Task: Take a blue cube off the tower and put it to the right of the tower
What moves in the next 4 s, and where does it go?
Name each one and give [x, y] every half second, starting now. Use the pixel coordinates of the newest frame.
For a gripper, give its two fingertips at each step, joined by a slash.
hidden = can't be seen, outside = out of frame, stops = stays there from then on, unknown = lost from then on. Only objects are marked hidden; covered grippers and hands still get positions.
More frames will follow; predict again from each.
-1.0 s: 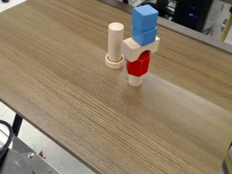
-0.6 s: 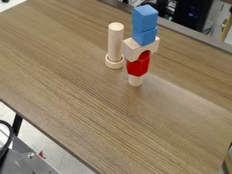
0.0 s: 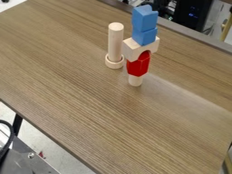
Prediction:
blue cube: [145, 18] [145, 18] [142, 17] [140, 14] [149, 8] [178, 43] [181, 92] [171, 97] [176, 92]
robot gripper: [138, 1]/[152, 9] [141, 3]/[156, 13] [140, 4]/[152, 15] [136, 3]/[149, 14] [146, 0]/[157, 6] [178, 28]/[187, 46] [181, 77]/[189, 97] [171, 84]/[178, 102] [175, 79]/[183, 96]

